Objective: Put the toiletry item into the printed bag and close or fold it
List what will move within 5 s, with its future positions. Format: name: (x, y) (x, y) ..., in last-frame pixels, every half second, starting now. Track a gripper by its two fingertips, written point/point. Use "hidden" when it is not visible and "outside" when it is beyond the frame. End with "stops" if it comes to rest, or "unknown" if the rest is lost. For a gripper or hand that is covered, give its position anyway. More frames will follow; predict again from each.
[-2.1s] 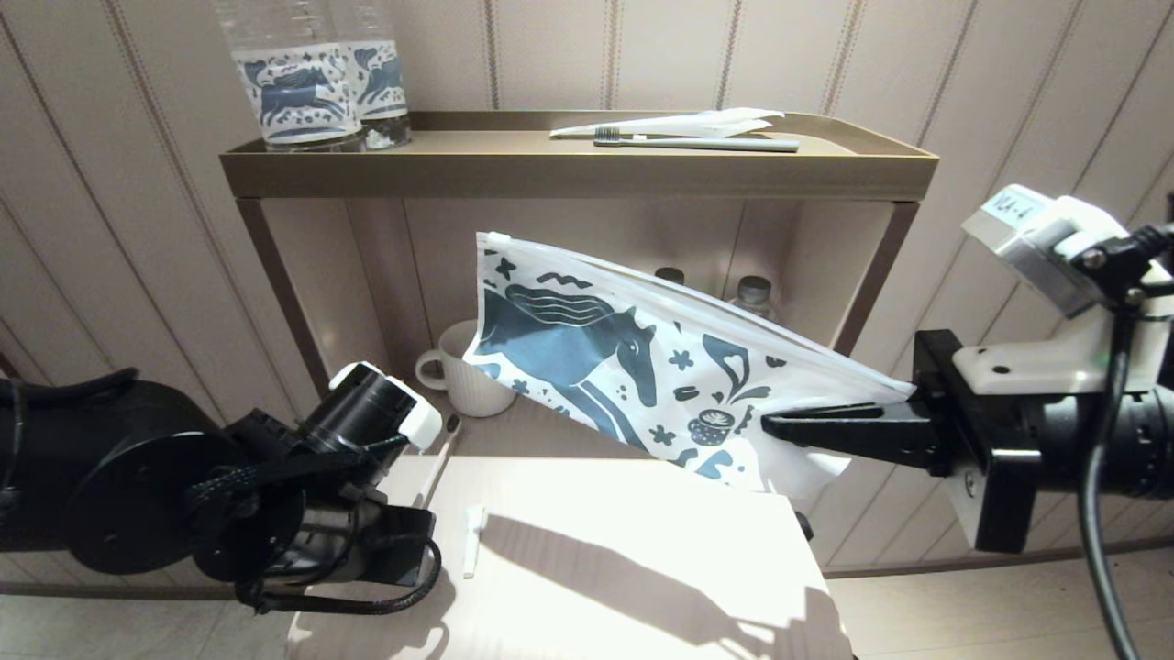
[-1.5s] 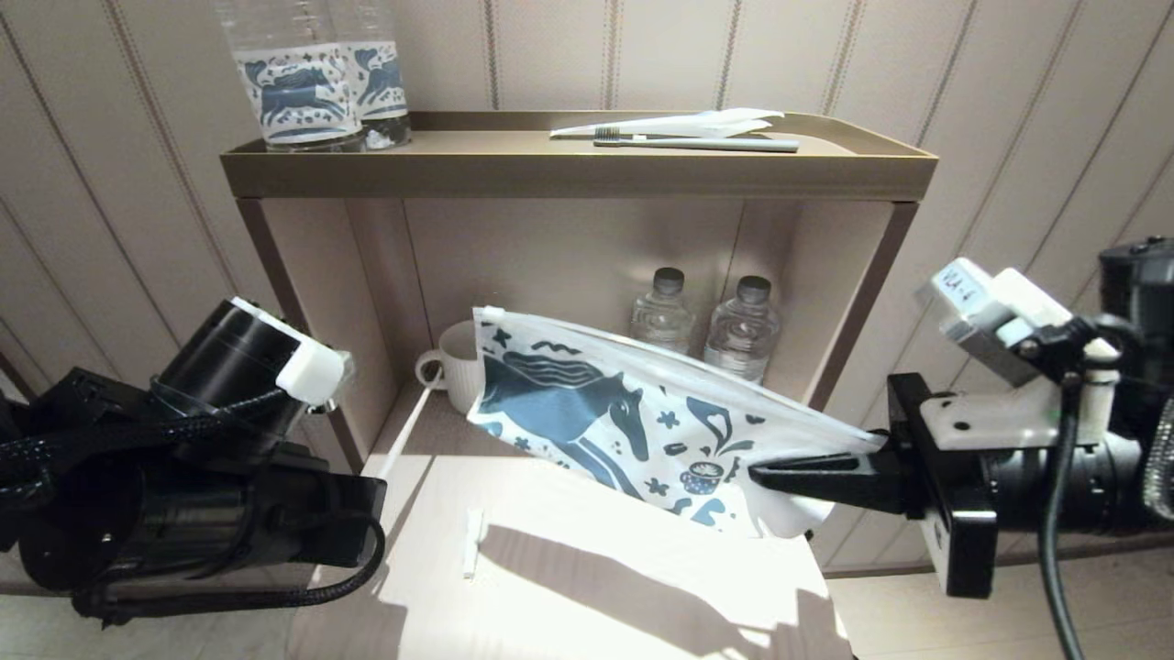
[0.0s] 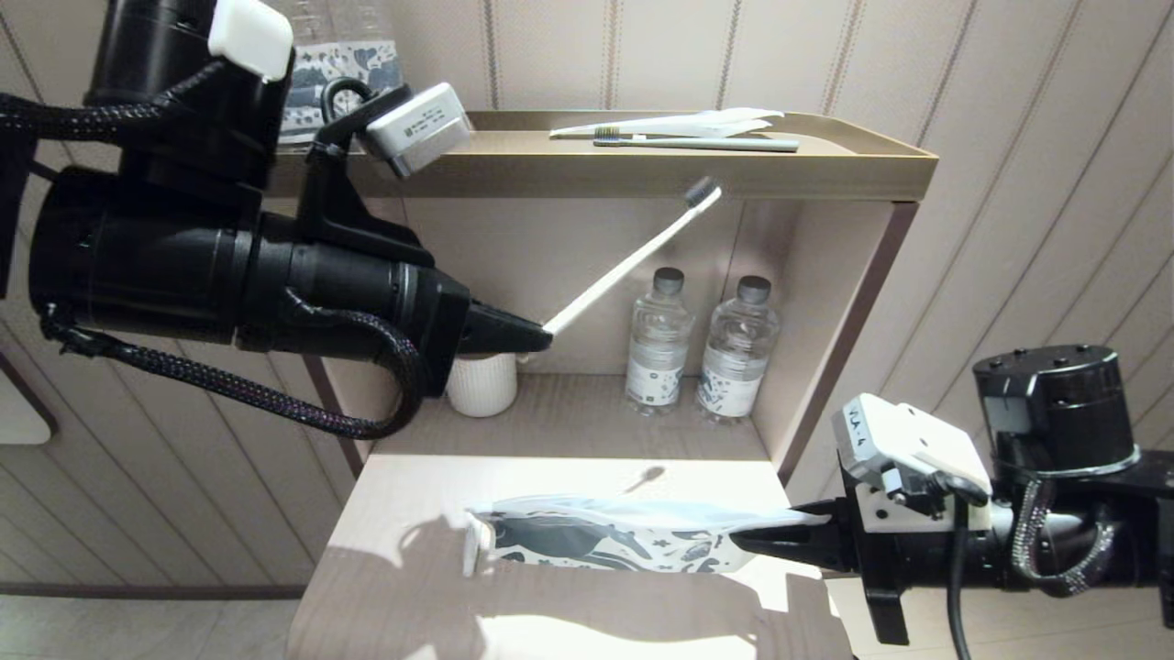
white toothbrush with dark bristles: (629, 262) (685, 323) (741, 385) (792, 441) (788, 423) (780, 423) (759, 436) (720, 435) (687, 428) (684, 443) (691, 451)
robot's left gripper: (546, 347)/(551, 351) (561, 444)/(564, 450) (614, 493)/(617, 501) (673, 527)/(677, 535) (680, 517)/(684, 525) (671, 498)/(674, 505) (657, 510)/(660, 517) (630, 504)/(633, 511) (595, 498)/(598, 505) (587, 523)/(589, 530) (595, 515)/(597, 522)

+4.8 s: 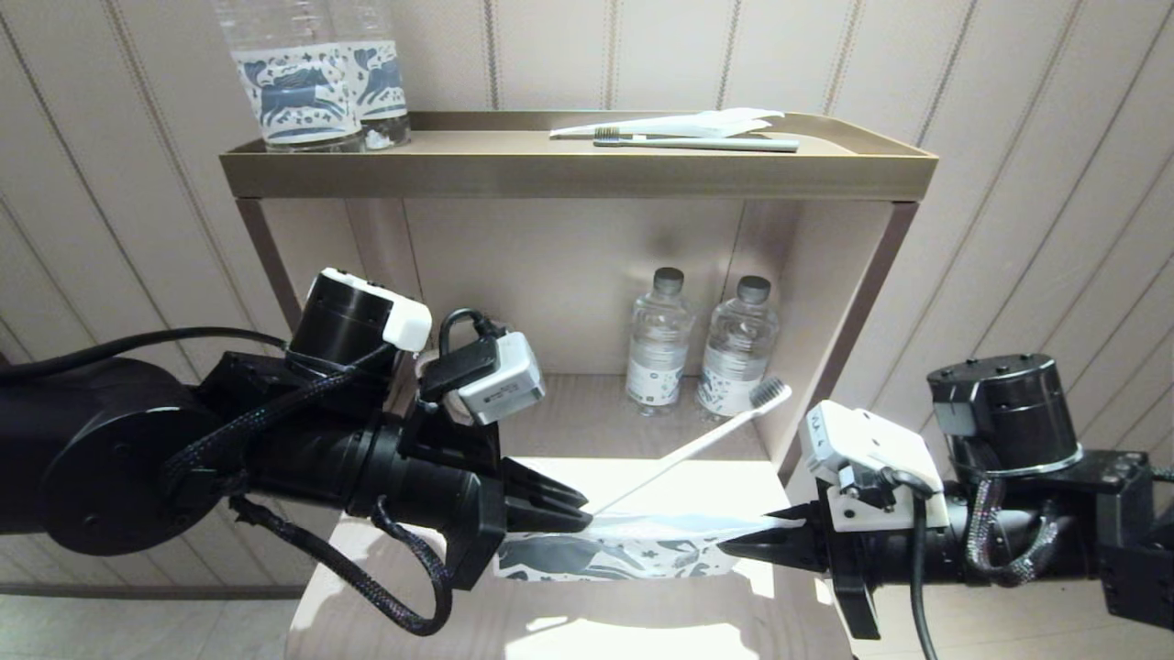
blue and white printed bag: (633, 546) (631, 543) (631, 536) (631, 529) (630, 521) stops
white toothbrush with dark bristles: (688, 453) (695, 449) (712, 445) (730, 441) (723, 421) (666, 371) (607, 352) (544, 413) (514, 482) (559, 485) (596, 492)
robot's left gripper: (590, 523)/(593, 530) (599, 515)/(602, 522) (600, 514)/(602, 522) (630, 524)/(632, 532) (633, 504)/(636, 512) (573, 443)/(577, 450) (497, 439)/(499, 447) (431, 427)/(431, 436) (373, 476)/(371, 486) (418, 477)/(417, 487) (478, 480)/(477, 490)
robot's right gripper: (716, 547)/(716, 543) (715, 543)/(716, 539) (714, 534)/(715, 530) (710, 520)/(711, 516) (709, 519)/(709, 515) (708, 522)/(709, 518) (707, 527)/(708, 523) (708, 517)/(708, 513) (714, 514)/(715, 510) (712, 524)/(713, 519) (715, 526)/(715, 521)

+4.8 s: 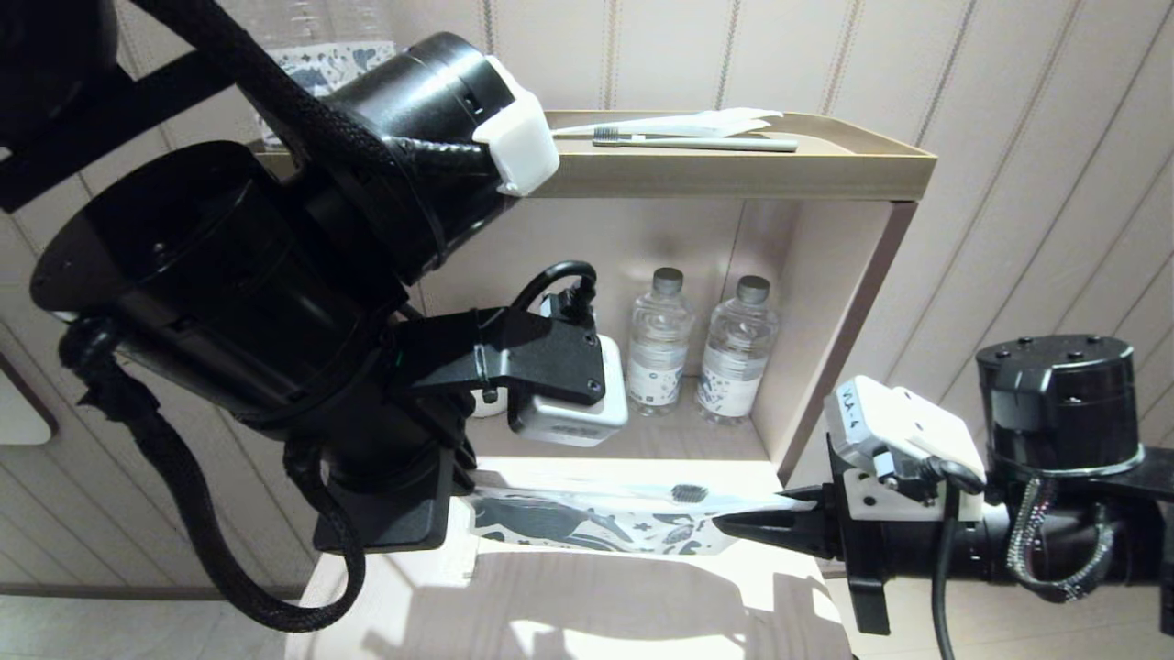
blue and white printed bag: (620, 521) (629, 525) (637, 528) (642, 532) (640, 528) (633, 522) (627, 521) (620, 521) (614, 522) stops
white toothbrush with dark bristles: (587, 488) (610, 499) (630, 511) (634, 520) (627, 533) hidden hidden hidden hidden hidden hidden
robot's left gripper: (470, 476)/(469, 486) (492, 493)/(491, 503) (505, 501)/(505, 512) (520, 470)/(518, 553) (501, 426)/(496, 576) (390, 344)/(388, 525) (272, 314)/(297, 476) (237, 357)/(277, 456) (304, 379)/(352, 451) (375, 370)/(419, 449) (405, 397)/(448, 481)
robot's right gripper: (713, 526)/(713, 521) (719, 535)/(719, 530) (721, 542)/(721, 536) (724, 540)/(724, 534) (728, 529)/(728, 524) (734, 507)/(734, 502) (729, 501)/(729, 497) (708, 506)/(708, 502) (693, 527)/(693, 524) stops

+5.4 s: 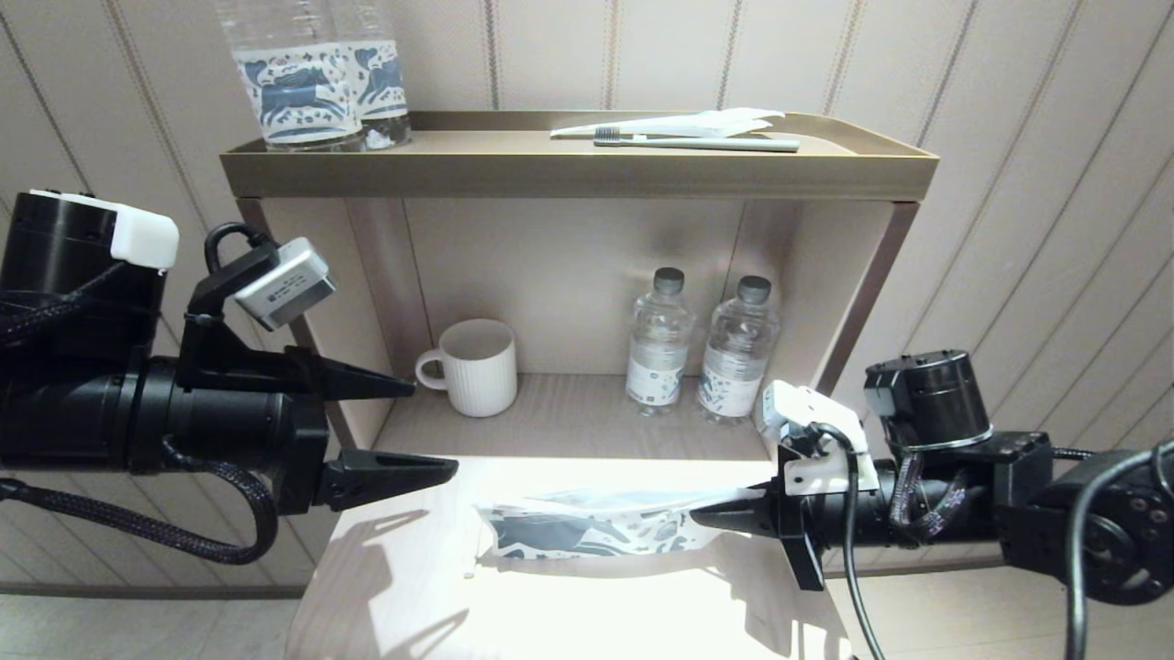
blue and white printed bag: (611, 523) (613, 512) (617, 501) stops
robot's left gripper: (416, 399)/(460, 479) (422, 404)/(467, 482) (427, 411)/(471, 487) (440, 437)/(461, 473) (478, 487)/(479, 489) (485, 503)/(486, 505) (488, 508)/(489, 510) (505, 535)/(506, 538) (517, 545)/(518, 547) (520, 542)/(521, 544) (505, 518)/(505, 520)
robot's right gripper: (692, 519)/(693, 516) (700, 496)/(701, 493) (701, 489)/(702, 486) stops

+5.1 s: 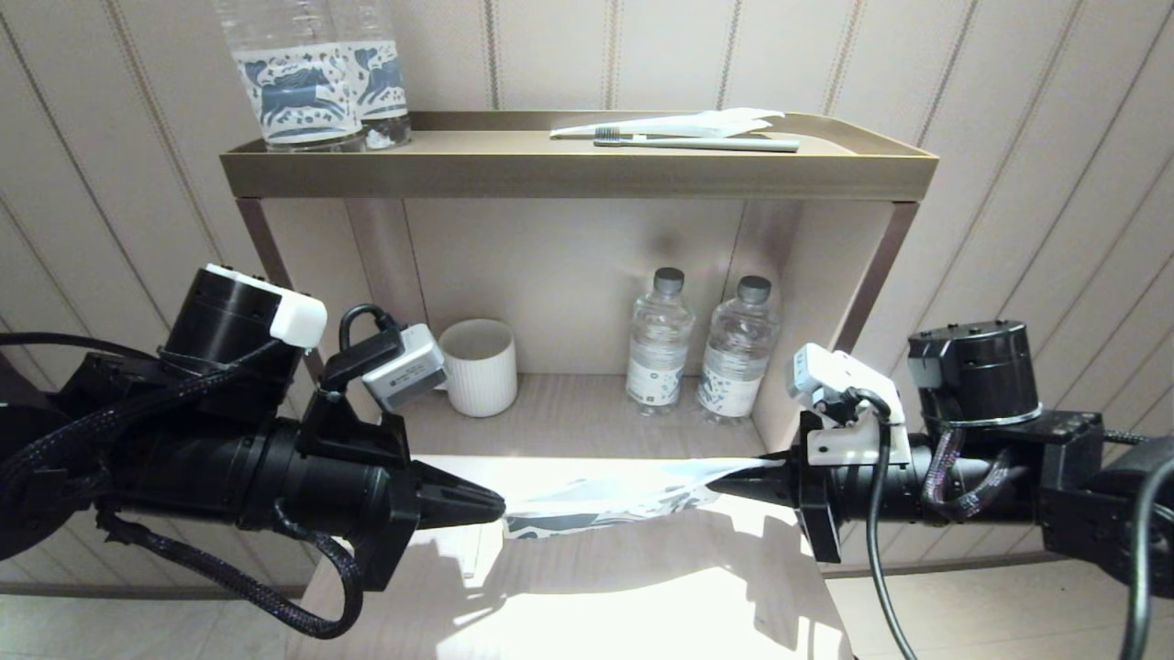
blue and white printed bag: (622, 495) (626, 487) (629, 483) (625, 488) (622, 489) (626, 481) (627, 478) (628, 477) stops
robot's left gripper: (505, 518)/(506, 521) (512, 488)/(513, 490) (515, 497)/(516, 499) (521, 481)/(522, 482) (522, 476)/(523, 478) (520, 484)/(521, 486) (523, 494)/(524, 496) (523, 487)/(524, 488) (516, 479)/(517, 480) (514, 489)/(515, 491) (526, 511)/(528, 513)
robot's right gripper: (704, 484)/(705, 481) (705, 485)/(705, 482) (704, 487)/(705, 484) (703, 485)/(704, 482) (702, 479)/(703, 476) (705, 471)/(706, 468) (705, 472)/(706, 469) (708, 468)/(709, 465) stops

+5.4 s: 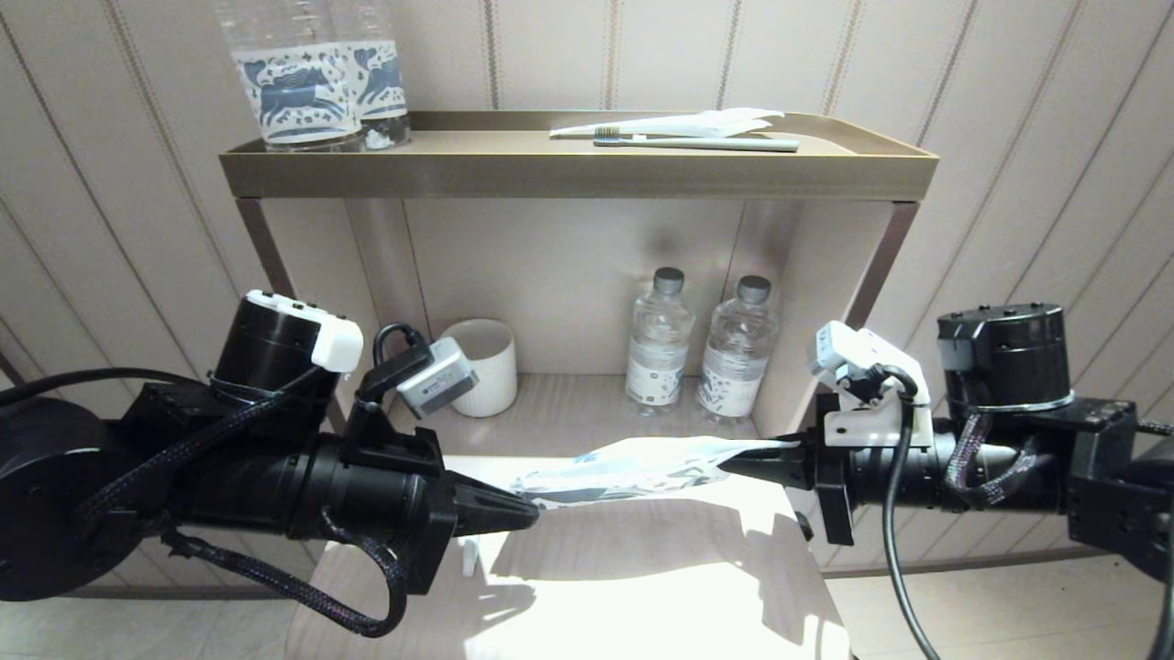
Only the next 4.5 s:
blue and white printed bag: (635, 471) (633, 471) (635, 473) (633, 475) (626, 475) (620, 475) (610, 486) (611, 479) (616, 482) (627, 455)
robot's left gripper: (539, 525)/(540, 527) (521, 506)/(522, 508) (525, 509)/(525, 511) (531, 513)/(532, 515) (532, 507)/(533, 509) (482, 431)/(483, 432) (473, 417)/(474, 419) (475, 422)/(476, 424) stops
robot's right gripper: (714, 463)/(715, 461) (715, 462)/(716, 459) (713, 469)/(714, 466) (706, 482)/(707, 479) (701, 482)/(702, 479) (698, 468)/(699, 465) (681, 489)/(682, 487) (682, 507)/(683, 505) (690, 485)/(691, 483) (712, 441)/(713, 438)

